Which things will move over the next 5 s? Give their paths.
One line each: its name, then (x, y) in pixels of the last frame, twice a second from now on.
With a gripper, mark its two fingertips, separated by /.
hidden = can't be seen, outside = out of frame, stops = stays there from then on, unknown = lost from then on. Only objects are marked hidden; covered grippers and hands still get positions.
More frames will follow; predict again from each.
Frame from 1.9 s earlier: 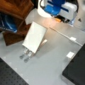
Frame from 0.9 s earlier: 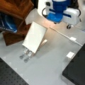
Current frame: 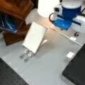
gripper: (63, 30)/(75, 35) (65, 33)/(78, 39) (67, 39)/(80, 45) (69, 40)/(81, 46) (65, 44)/(77, 49) (61, 45)/(71, 47) (64, 48)/(72, 51) (65, 51)/(73, 53) (66, 54)/(74, 55) (66, 56)/(74, 57) (67, 56)/(74, 56)

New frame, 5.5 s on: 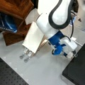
black box lid with white handle: (77, 68) (77, 68) (77, 68) (77, 68) (78, 68) (79, 67) (80, 67) (81, 68) (83, 68) hidden hidden
gripper: (69, 57)/(76, 56) (69, 57)/(77, 56) (70, 57)/(77, 55) (72, 57)/(76, 56) (73, 57)/(74, 57) (75, 56)/(75, 56) (80, 53)/(81, 53) (83, 52)/(83, 52) outside outside outside

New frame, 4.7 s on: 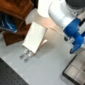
gripper: outside outside outside outside outside outside outside outside outside (83, 36)/outside (73, 26)/outside

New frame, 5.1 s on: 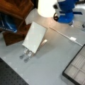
gripper: (72, 25)/(84, 27) (71, 20)/outside (74, 18)/outside (75, 14)/outside (78, 16)/(84, 17) (80, 21)/(80, 21) (81, 25)/(81, 25) (81, 30)/(81, 30) (79, 33)/(79, 33) (79, 35)/(79, 35) (79, 36)/(79, 36)

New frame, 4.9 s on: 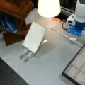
gripper: (79, 36)/(79, 36) (78, 36)/(78, 36) (77, 38)/(77, 38) (76, 39)/(76, 39) (76, 40)/(76, 40) (75, 39)/(75, 39) (75, 37)/(75, 37) (76, 34)/(76, 34) (75, 32)/(77, 33) (72, 30)/(80, 33) (70, 30)/(81, 34)

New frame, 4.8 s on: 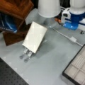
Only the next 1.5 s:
gripper: (70, 29)/(81, 33) (69, 31)/(81, 35) (63, 28)/(74, 33) (54, 29)/(66, 35)

